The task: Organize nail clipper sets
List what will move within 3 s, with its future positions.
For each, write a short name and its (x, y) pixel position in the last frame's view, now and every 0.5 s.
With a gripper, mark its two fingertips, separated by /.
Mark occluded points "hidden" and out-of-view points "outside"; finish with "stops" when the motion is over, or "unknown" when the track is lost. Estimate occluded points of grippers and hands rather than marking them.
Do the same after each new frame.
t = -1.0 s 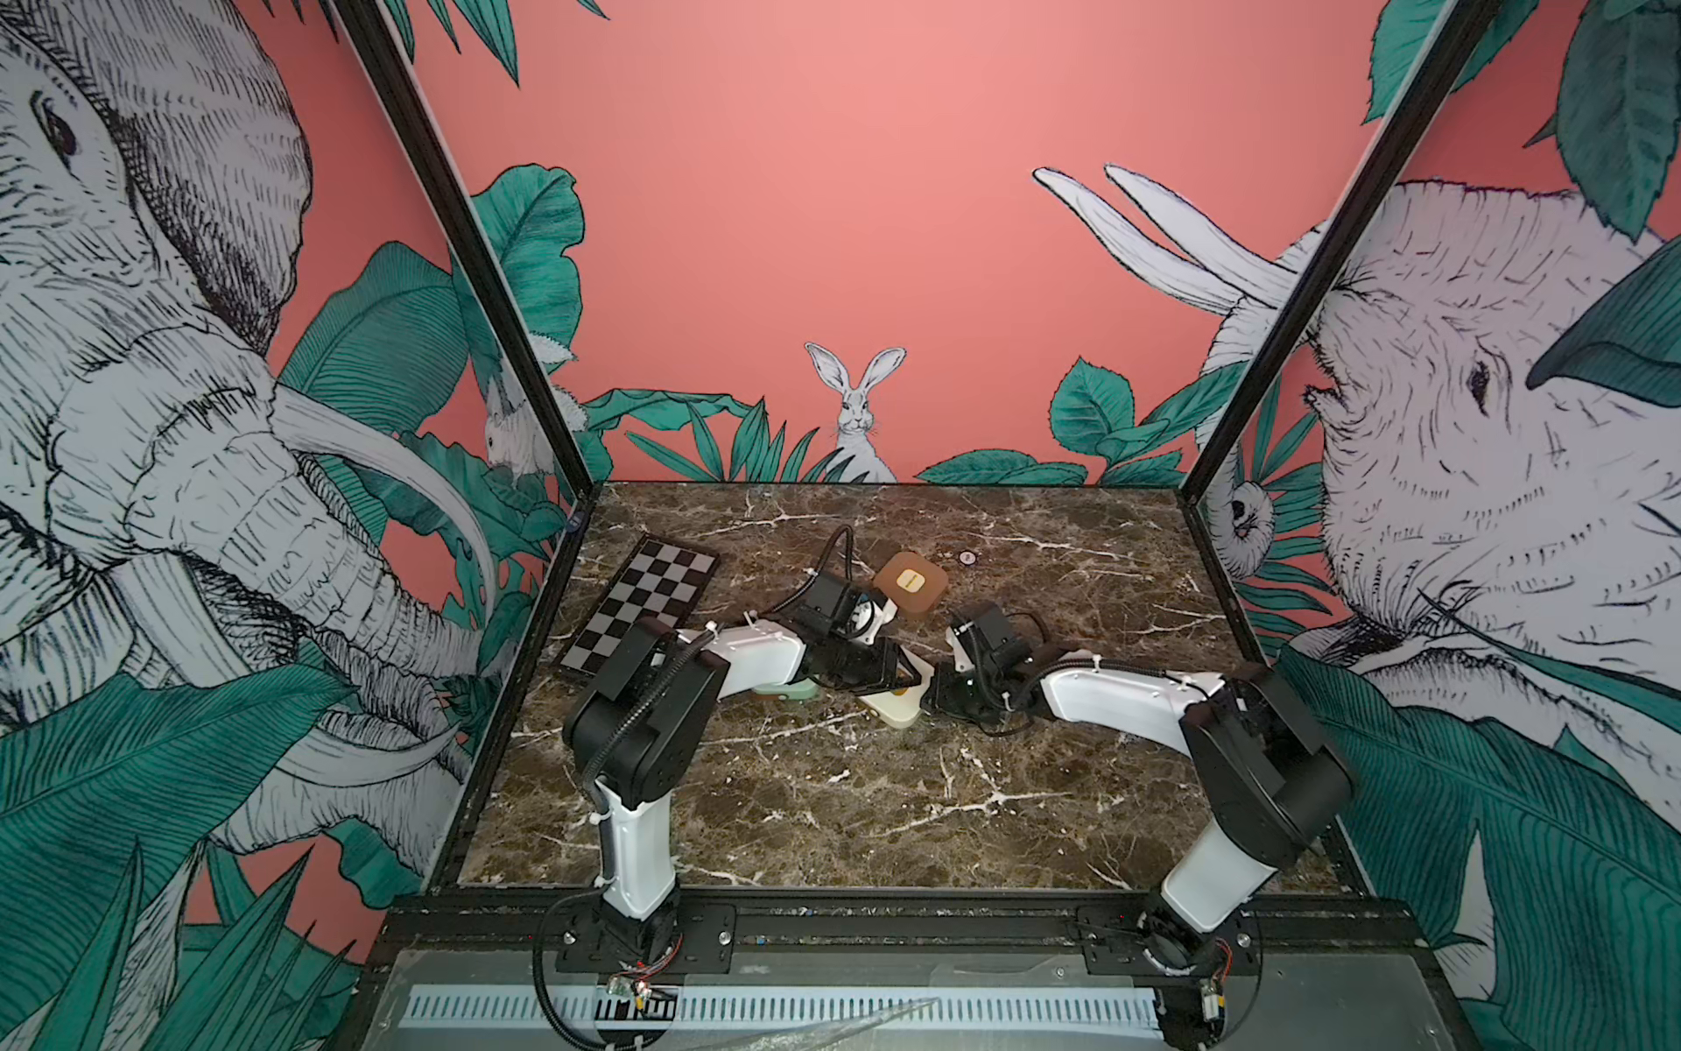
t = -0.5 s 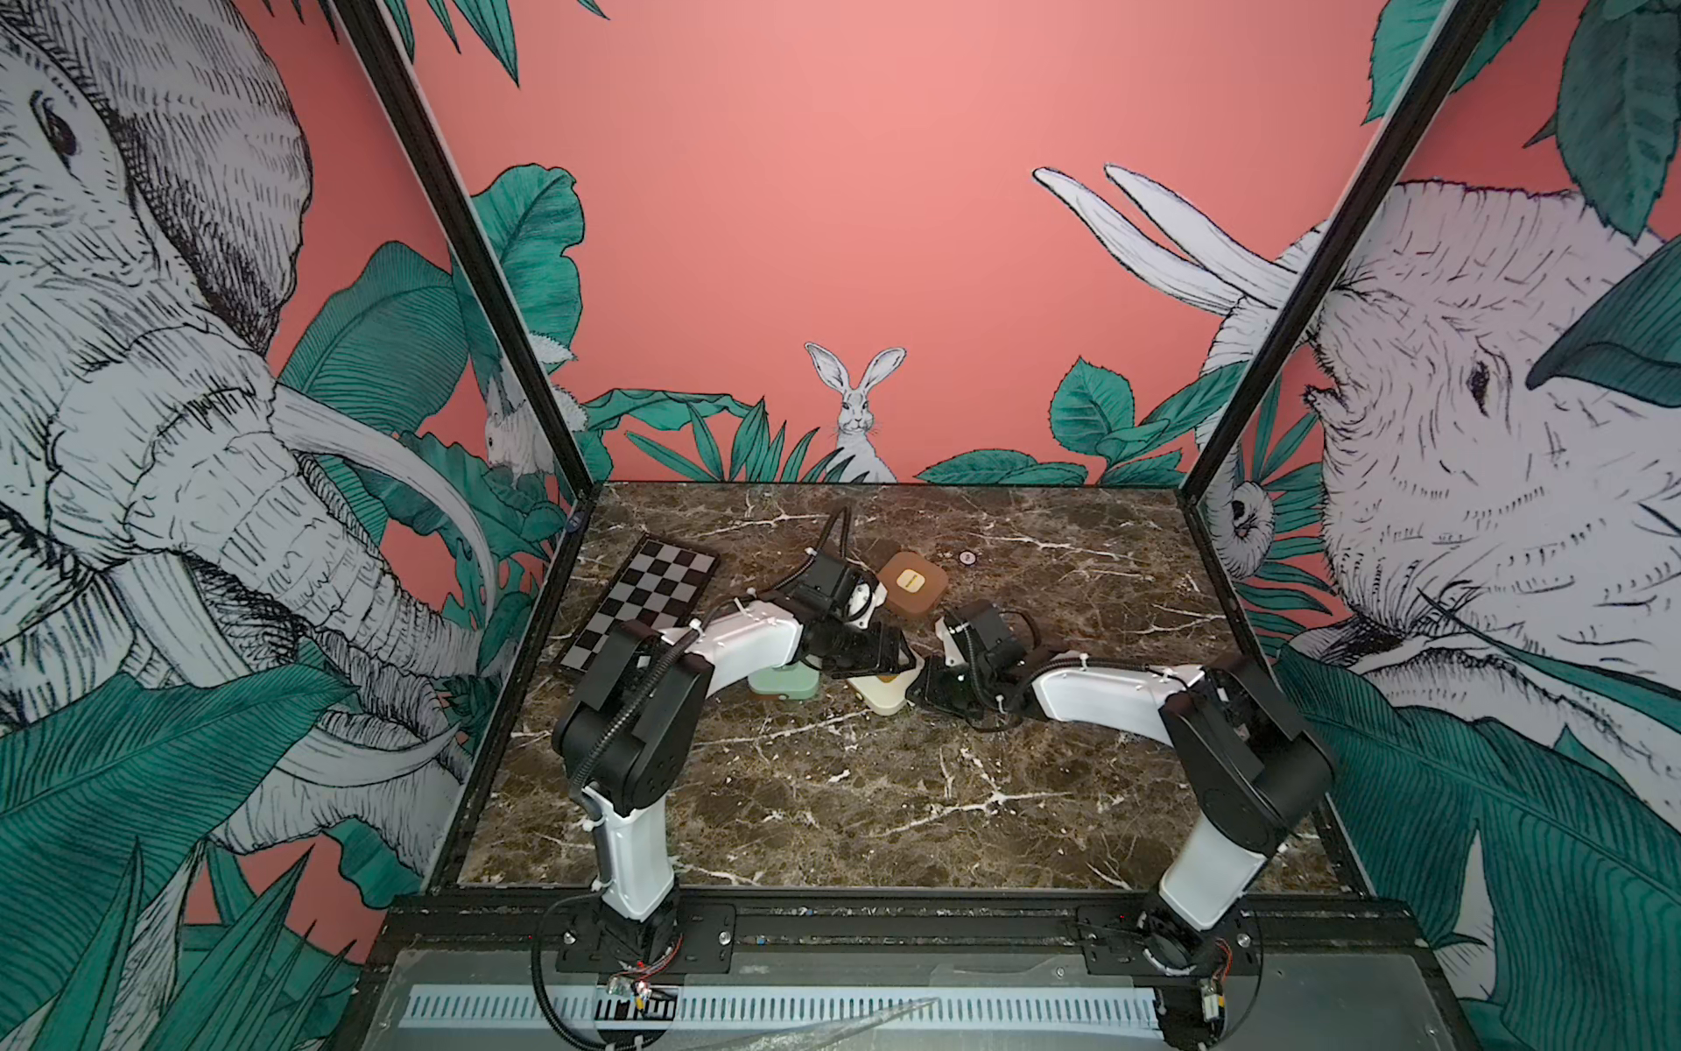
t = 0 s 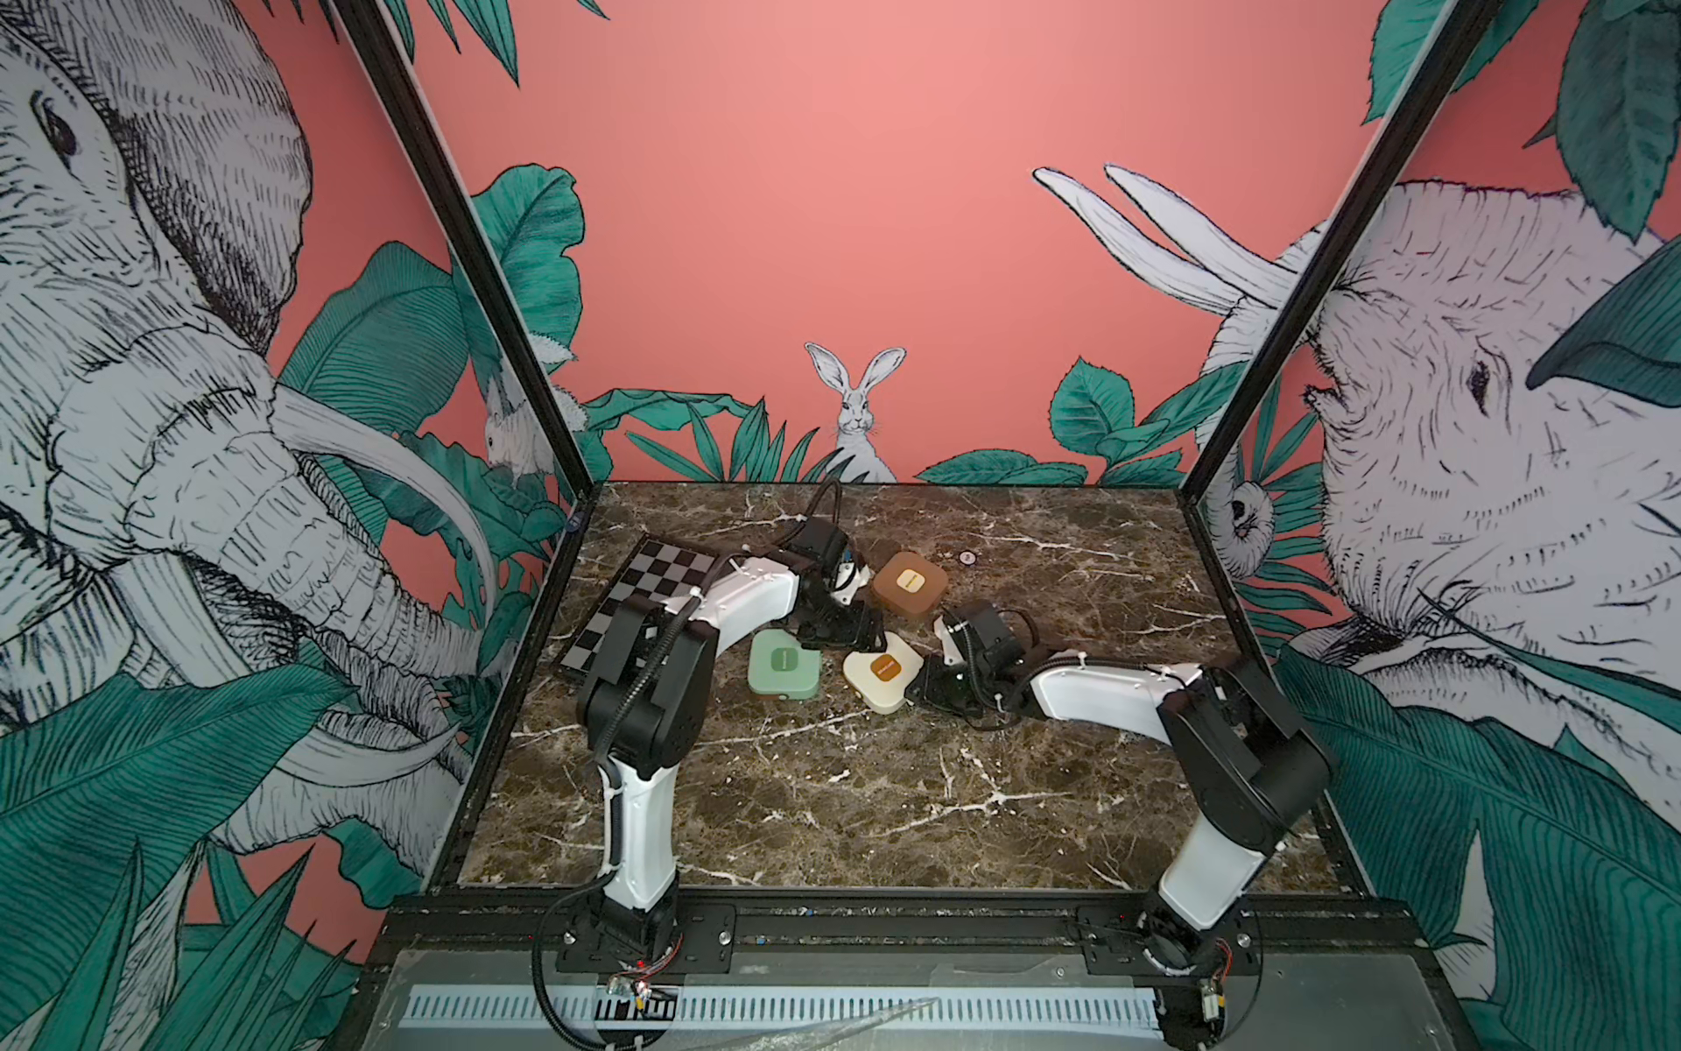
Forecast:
left gripper: (875, 649)/(883, 638) (869, 675)/(875, 657) (865, 672)/(872, 654) (860, 670)/(869, 651) (845, 664)/(856, 647) (787, 648)/(804, 639) (730, 632)/(751, 631)
right gripper: (909, 696)/(919, 675) (911, 694)/(922, 673) (910, 682)/(917, 663) (908, 671)/(912, 654) (920, 660)/(925, 645) (990, 651)/(1003, 640) (1060, 642)/(1082, 635)

